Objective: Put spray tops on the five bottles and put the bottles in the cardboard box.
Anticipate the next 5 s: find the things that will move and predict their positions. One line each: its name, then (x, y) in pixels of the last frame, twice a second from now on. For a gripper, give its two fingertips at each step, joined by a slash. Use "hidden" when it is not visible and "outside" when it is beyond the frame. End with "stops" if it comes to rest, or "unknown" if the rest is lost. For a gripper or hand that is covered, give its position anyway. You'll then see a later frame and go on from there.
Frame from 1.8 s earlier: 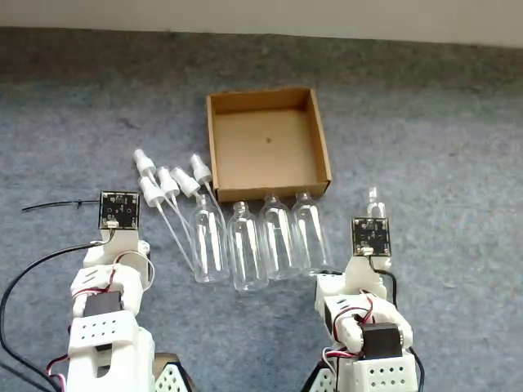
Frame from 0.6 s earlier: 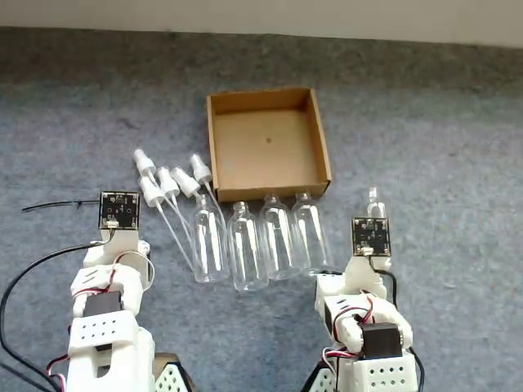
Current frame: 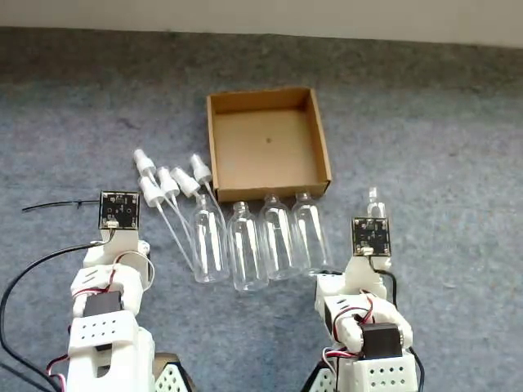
right gripper: (350, 263)/(358, 263) (350, 263)/(358, 263) (350, 263)/(358, 263) (350, 263)/(358, 263) (350, 263)/(358, 263) (350, 263)/(358, 263) (347, 263)/(355, 263) (336, 268)/(344, 266) (344, 270)/(353, 265) (331, 256)/(344, 250) (313, 238)/(330, 232)

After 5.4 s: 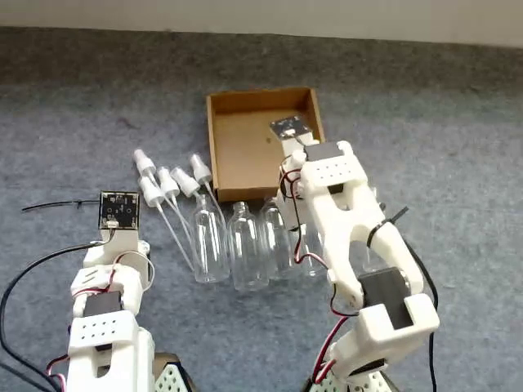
clear plastic bottle: (377, 230) (377, 230) (377, 230) (377, 230) (377, 230) (377, 230) (377, 230) (377, 230) (377, 230) (376, 228) (377, 207)
white spray top with tube: (161, 212) (160, 213) (159, 213) (159, 213) (157, 214) (151, 216) (146, 218) stops
cardboard box: (268, 144) (268, 144) (268, 144) (268, 144) (267, 146) (264, 150) (261, 155) (263, 156) stops
clear plastic bottle: (311, 236) (311, 240) (308, 238) (307, 235) (308, 238) (309, 245) (311, 253) stops
right gripper: (297, 224)/(319, 218) (296, 229)/(321, 223) (298, 216)/(324, 209) (304, 181)/(332, 176) (308, 166)/(337, 162) (311, 178)/(336, 174) (314, 189)/(336, 186) (335, 189)/(359, 188) (360, 193)/(390, 194) (358, 214)/(388, 216) (371, 182)/(395, 185)

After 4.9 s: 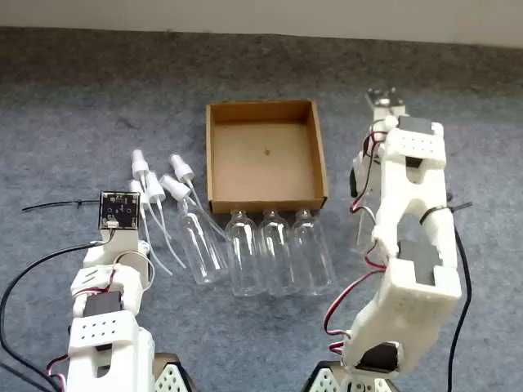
clear plastic bottle: (373, 217) (368, 202) (354, 216) (345, 232) (342, 235) (342, 235) (342, 235) (342, 235) (314, 217) (276, 222) (274, 224)
white spray top with tube: (145, 218) (145, 218) (145, 218) (145, 218) (145, 218) (145, 218) (137, 222) (123, 202) (103, 166) (155, 150) (238, 116)
left gripper: (126, 240)/(134, 240) (127, 240)/(135, 240) (114, 244)/(122, 243) (92, 250)/(101, 249) (75, 199)/(88, 198) (110, 186)/(132, 185) (121, 194)/(135, 193) (112, 171)/(126, 170) (87, 113)/(107, 109) (136, 106)/(165, 104) (230, 70)/(259, 77)
right gripper: (366, 198)/(389, 200) (362, 174)/(391, 173) (344, 185)/(377, 180) (328, 194)/(364, 189) (326, 200)/(360, 193) (326, 201)/(360, 194) (326, 201)/(360, 194) (326, 201)/(360, 194) (296, 177)/(331, 167) (251, 188)/(284, 173) (250, 202)/(283, 183)

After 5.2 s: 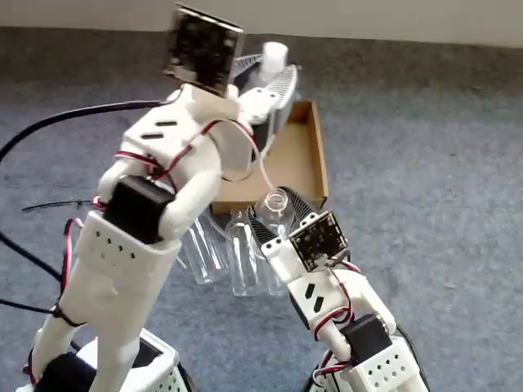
clear plastic bottle: (274, 225) (274, 225) (274, 225) (274, 225) (274, 225) (276, 232) stops
white spray top with tube: (270, 102) (287, 113) (287, 123) (295, 126) (286, 130) (281, 133) (280, 134) (280, 134) (284, 127) (294, 131) (293, 143)
left gripper: (268, 56)/(297, 66) (288, 71)/(317, 84) (290, 85)/(319, 99) (300, 89)/(328, 104) (292, 91)/(320, 107) (287, 93)/(314, 110) (286, 94)/(313, 110) (286, 94)/(313, 110) (289, 85)/(317, 100) (300, 89)/(326, 105) (295, 105)/(321, 120)
right gripper: (250, 207)/(283, 187) (250, 207)/(283, 187) (250, 207)/(283, 187) (249, 207)/(283, 187) (249, 207)/(283, 187) (251, 218)/(283, 196) (252, 224)/(284, 201) (253, 223)/(284, 201) (253, 218)/(283, 195) stops

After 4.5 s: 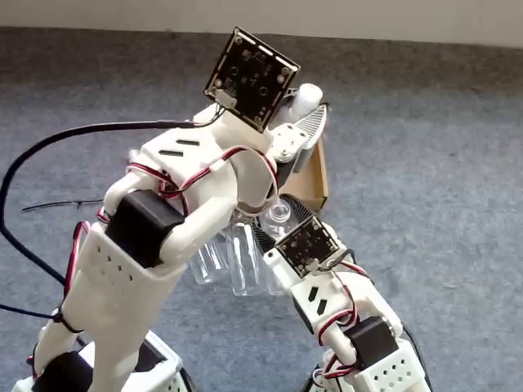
clear plastic bottle: (277, 232) (277, 232) (280, 231) (282, 232) (288, 233) (297, 233) (303, 227) (297, 191) (271, 148) (236, 114) (229, 106)
white spray top with tube: (294, 131) (293, 143) (293, 173) (281, 189) (279, 208) (291, 199) (297, 194) (289, 154) (264, 109) (229, 76) (224, 71)
left gripper: (300, 89)/(326, 105) (295, 105)/(321, 120) (296, 137)/(319, 151) (292, 140)/(328, 163) (247, 120)/(290, 137) (217, 108)/(259, 122) (243, 140)/(279, 156) (146, 168)/(181, 172) (94, 193)/(129, 190) (105, 205)/(139, 202) (107, 203)/(140, 201)
right gripper: (253, 218)/(283, 195) (253, 216)/(284, 194) (261, 214)/(297, 195) (261, 214)/(298, 195) (262, 204)/(288, 194) (275, 197)/(300, 189) (279, 189)/(306, 183) (272, 149)/(298, 143) (249, 107)/(274, 100) (217, 76)/(241, 69) (210, 69)/(237, 64)

